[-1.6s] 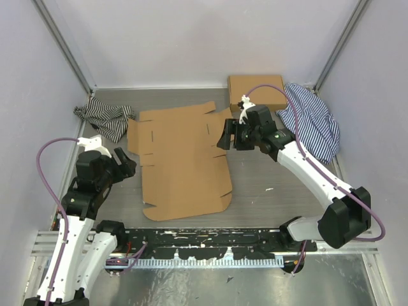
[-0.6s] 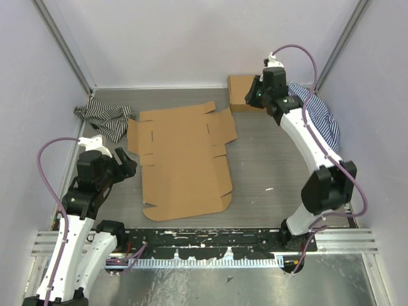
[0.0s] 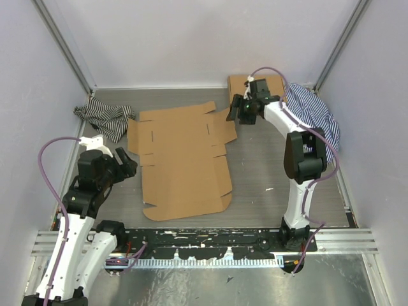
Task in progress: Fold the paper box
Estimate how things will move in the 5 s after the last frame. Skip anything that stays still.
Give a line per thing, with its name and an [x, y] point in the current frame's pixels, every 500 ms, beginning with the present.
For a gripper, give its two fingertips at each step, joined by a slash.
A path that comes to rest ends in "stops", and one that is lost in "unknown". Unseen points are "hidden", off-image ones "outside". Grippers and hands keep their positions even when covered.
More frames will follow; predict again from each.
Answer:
flat brown cardboard box blank: [183, 161] [183, 161] [183, 161] [182, 161] [179, 161] [176, 161] [176, 161] [184, 163] [193, 169] [192, 174] [192, 174]
robot's left gripper: [119, 168]/[135, 163] [125, 175]/[140, 166] [126, 173]/[140, 163] [126, 174]/[140, 164] [126, 174]/[140, 164] [127, 176]/[141, 166] [128, 177]/[141, 168] [129, 175]/[142, 166] [140, 173]/[151, 166] [148, 173]/[159, 167] [153, 172]/[162, 168]
robot's right gripper: [226, 120]/[239, 123] [215, 150]/[230, 150] [214, 151]/[228, 151] [213, 150]/[227, 151] [214, 152]/[221, 152] [207, 149]/[215, 149] [205, 148]/[208, 148] [216, 150]/[216, 150] [225, 158]/[225, 158] stops

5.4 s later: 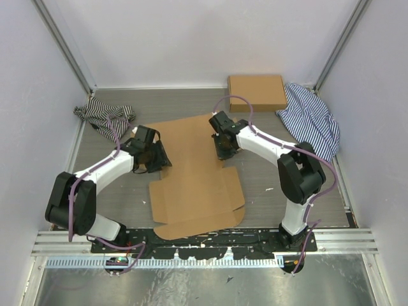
robot's left gripper: [162, 168]/[171, 164] [163, 171]/[172, 167] [165, 171]/[173, 167] [157, 161]/[168, 156] [129, 152]/[139, 146] [132, 156]/[141, 150] [130, 150]/[141, 143] [139, 128]/[149, 121] [141, 134]/[151, 127] [140, 130]/[149, 123] [134, 122]/[144, 115]
robot's right gripper: [222, 159]/[222, 159] [212, 164]/[217, 163] [207, 168]/[213, 167] [203, 158]/[216, 155] [237, 125]/[251, 127] [234, 134]/[247, 135] [232, 132]/[244, 133] [219, 109]/[232, 111] [210, 119]/[221, 120] [216, 116]/[216, 116] [218, 105]/[218, 105]

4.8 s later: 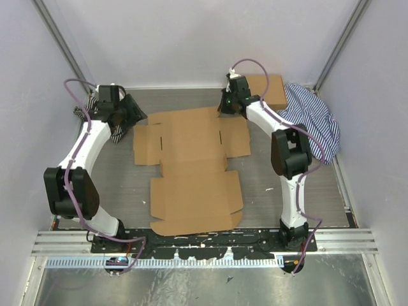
flat brown cardboard box blank: [193, 170] [196, 174] [199, 178] [200, 179] [199, 180] [198, 182] [198, 183] [197, 185] [197, 189] [202, 191] [204, 190]
robot's left gripper: [135, 123]/[145, 116] [130, 127]/[141, 120] [129, 134]/[141, 130] [137, 133]/[145, 131] [141, 133]/[146, 132] [146, 128]/[149, 128] [140, 132]/[145, 130] [127, 145]/[130, 143] [137, 146]/[139, 145] [138, 144]/[140, 143] [130, 143]/[133, 142]
robot's right gripper: [218, 110]/[219, 110] [220, 111]/[220, 111] [226, 120]/[227, 119] [227, 121]/[227, 121] [226, 122]/[227, 122] [224, 124]/[224, 124] [223, 127]/[224, 127] [225, 128]/[225, 128] stops

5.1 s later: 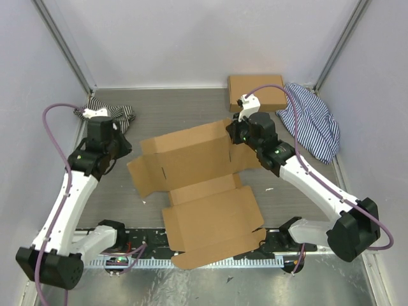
flat brown cardboard box blank: [203, 191] [203, 191] [203, 191] [203, 191] [203, 190] [206, 189] [210, 181] [208, 185] stops
robot's left gripper: [126, 146]/[130, 145] [132, 146]/[135, 145] [136, 145]/[139, 144] [135, 149]/[138, 148] [145, 146]/[147, 145] [143, 142]/[145, 141] [143, 138]/[145, 137] [145, 136]/[146, 135] [151, 144]/[152, 143] [152, 146]/[153, 146] [149, 142]/[152, 141]
robot's right gripper: [228, 127]/[228, 127] [226, 128]/[226, 127] [226, 128]/[227, 128] [226, 128]/[227, 128] [226, 128]/[226, 128] [234, 124]/[234, 124] stops

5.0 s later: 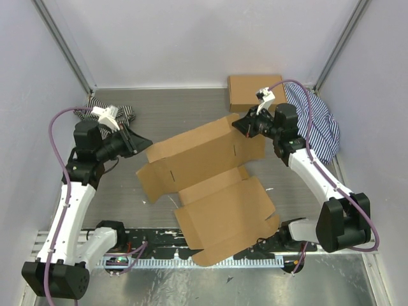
flat brown cardboard box blank: [210, 185] [208, 188] [208, 188] [208, 190] [206, 186] [204, 191] [213, 199] [210, 181] [208, 180] [193, 174] [188, 174]
robot's left gripper: [150, 142]/[152, 142] [160, 117]/[166, 116] [178, 135]/[184, 137] [189, 144]/[194, 147] [188, 146]/[188, 146] [188, 147]/[188, 147] [189, 153]/[189, 153] [192, 144]/[192, 144] [191, 145]/[191, 145] [180, 143]/[192, 152] [130, 135]/[149, 132]
robot's right gripper: [233, 123]/[234, 123] [229, 125]/[229, 125] [227, 125]/[227, 125] [226, 127]/[226, 127] [225, 125]/[230, 121] [230, 123]/[247, 125] [225, 133]/[238, 141] [206, 141]/[217, 147] [202, 142]/[204, 144] [200, 142]/[200, 142] [196, 140]/[199, 141]

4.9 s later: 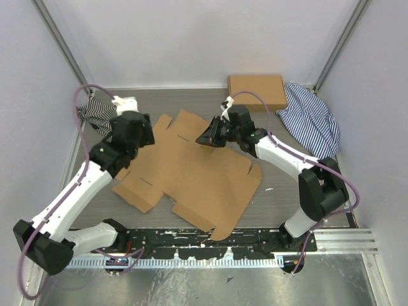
flat brown cardboard box blank: [188, 174] [188, 174] [188, 174] [188, 174] [187, 173] [187, 172] [192, 186] [192, 174] [198, 179] [202, 182] [205, 182]
robot's left gripper: [132, 134]/[151, 132] [135, 149]/[150, 141] [126, 150]/[141, 141] [126, 156]/[139, 147] [127, 159]/[140, 152] [127, 159]/[141, 151] [127, 149]/[142, 142] [135, 130]/[150, 126] [146, 123]/[159, 122] [164, 128]/[170, 127] [170, 134]/[175, 133]
robot's right gripper: [197, 141]/[198, 141] [196, 144]/[208, 144] [180, 115]/[191, 112] [171, 121]/[181, 119] [164, 120]/[174, 117] [163, 119]/[167, 118] [174, 122]/[174, 122] [183, 103]/[183, 103] [191, 113]/[191, 113] [196, 112]/[196, 112] [198, 112]/[199, 112]

